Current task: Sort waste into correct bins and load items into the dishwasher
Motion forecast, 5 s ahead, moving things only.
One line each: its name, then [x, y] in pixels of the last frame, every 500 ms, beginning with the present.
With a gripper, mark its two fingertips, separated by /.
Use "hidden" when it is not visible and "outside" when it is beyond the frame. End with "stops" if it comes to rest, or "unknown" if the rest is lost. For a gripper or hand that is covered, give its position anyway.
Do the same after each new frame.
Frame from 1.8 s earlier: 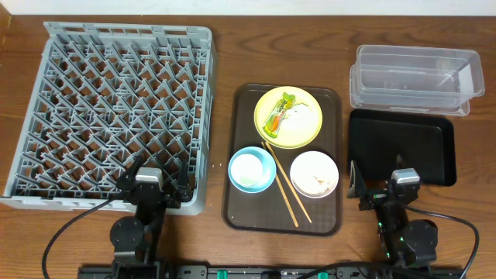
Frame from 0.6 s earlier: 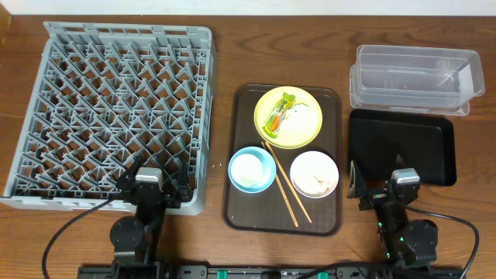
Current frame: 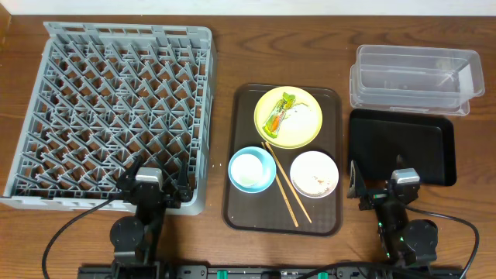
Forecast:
crumpled white tissue: [298, 118] [298, 118] [298, 118] [298, 118] [298, 118] [298, 118] hidden hidden hidden [389, 94] [390, 96]
left gripper: [139, 157]/[184, 163] [136, 165]/[186, 167] [132, 160]/[183, 161] [129, 155]/[177, 157] stops
right gripper: [353, 161]/[399, 156] [353, 161]/[399, 157] [353, 142]/[395, 135] [347, 126]/[380, 113] [324, 115]/[353, 104] [301, 106]/[328, 107] [290, 113]/[314, 118] [295, 120]/[304, 122] [333, 99]/[345, 108] [373, 76]/[389, 93] [335, 86]/[358, 102]

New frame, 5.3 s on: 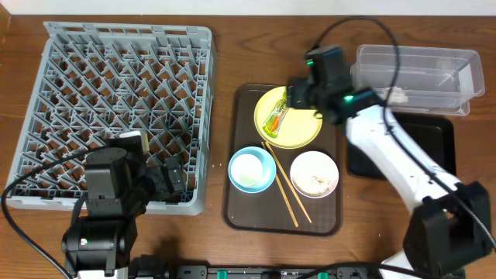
yellow-green snack wrapper: [279, 114] [279, 115] [284, 115] [304, 102] [358, 88] [399, 78] [391, 80] hidden [391, 80] stops
right gripper: [290, 101]/[318, 110] [270, 116]/[290, 121] [279, 120]/[286, 121] [299, 108]/[305, 110] [351, 88]/[356, 93] [389, 75]/[397, 84] [363, 95]/[379, 111] [323, 134]/[334, 146] [290, 163]/[306, 168] [288, 176]/[305, 175] [287, 179]/[303, 176]

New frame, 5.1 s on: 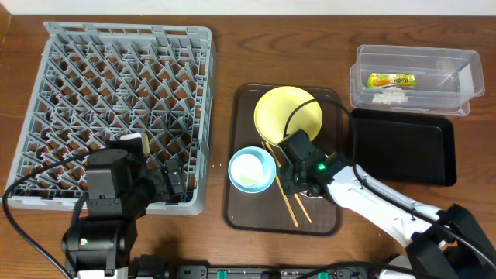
pinkish white bowl: [314, 174] [312, 167] [333, 150] [355, 136] [371, 135] [374, 135] [380, 131] [394, 130] [411, 132] [410, 132] [408, 135]
rice and food scraps: hidden hidden hidden [357, 140] [376, 143] [379, 148] [382, 154] [386, 156] [397, 156] stops
right gripper: [287, 179]/[303, 176] [290, 173]/[296, 171] [313, 151]/[319, 150] [337, 130]/[343, 130] [359, 122]/[362, 125] [368, 122]/[369, 127] [378, 117]/[379, 122] [396, 114]/[395, 119] [415, 117]/[413, 122] stops

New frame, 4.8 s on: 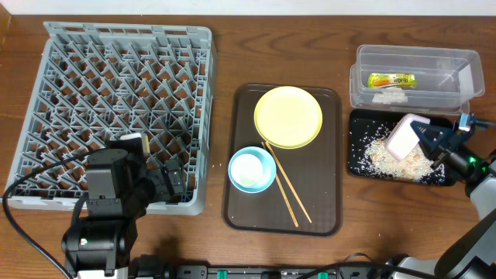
pinkish white bowl: [407, 136] [409, 134] [409, 131] [408, 128] [379, 106] [338, 82] [311, 81] hidden hidden hidden [284, 110]
right gripper: [412, 121]/[411, 126] [415, 119]/[412, 124] [415, 118]/[412, 123] [415, 117]/[412, 121] [383, 98]/[382, 103] [339, 75]/[339, 79] [297, 81]/[300, 86] [272, 108]/[279, 112] [264, 128]/[273, 133] [258, 145]/[269, 152] [255, 154]/[267, 163]

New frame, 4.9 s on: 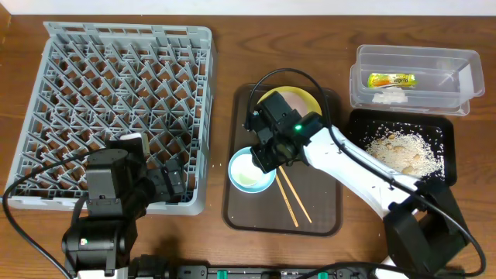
white cup: [247, 170] [251, 148] [255, 126] [252, 114] [249, 116] [245, 119] [243, 119] [243, 118] [243, 116] [213, 118] [165, 123]
left gripper: [128, 158]/[174, 161] [151, 146]/[188, 152] [174, 135]/[202, 143] [209, 123]/[224, 137] [233, 119]/[242, 144] [240, 118]/[251, 145] [241, 117]/[251, 141] [242, 116]/[251, 137] [241, 115]/[250, 133] [209, 116]/[223, 132] [158, 119]/[178, 133]
right gripper: [254, 158]/[267, 167] [259, 138]/[267, 146] [264, 118]/[267, 124] [264, 103]/[265, 109] [263, 105]/[265, 111] [259, 108]/[261, 115] [257, 108]/[259, 114] [256, 104]/[260, 115] [258, 100]/[264, 115] [276, 102]/[281, 117] [304, 107]/[306, 122]

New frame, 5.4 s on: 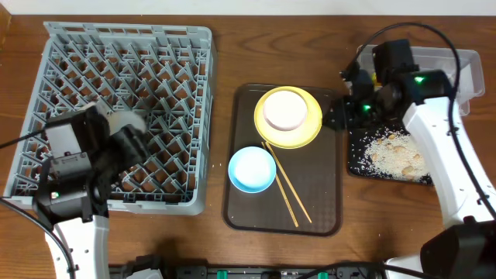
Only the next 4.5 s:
white cup: [126, 128] [130, 155] stops
light blue bowl: [252, 170] [252, 170] [252, 170] [252, 170] [252, 170] [252, 170] [250, 168] [248, 165] [243, 162] [236, 127]
left gripper: [116, 121]/[143, 134] [126, 138]/[143, 159] [133, 122]/[152, 150] [135, 116]/[153, 145] [212, 126]/[217, 156] [267, 161]/[273, 179] [271, 172]/[276, 181] [267, 172]/[272, 177] [263, 169]/[268, 174] [257, 133]/[261, 138]
right gripper: [326, 111]/[326, 126] [336, 112]/[336, 127] [336, 112]/[336, 127] [345, 112]/[345, 128] [367, 114]/[365, 130] [372, 115]/[370, 130] stops

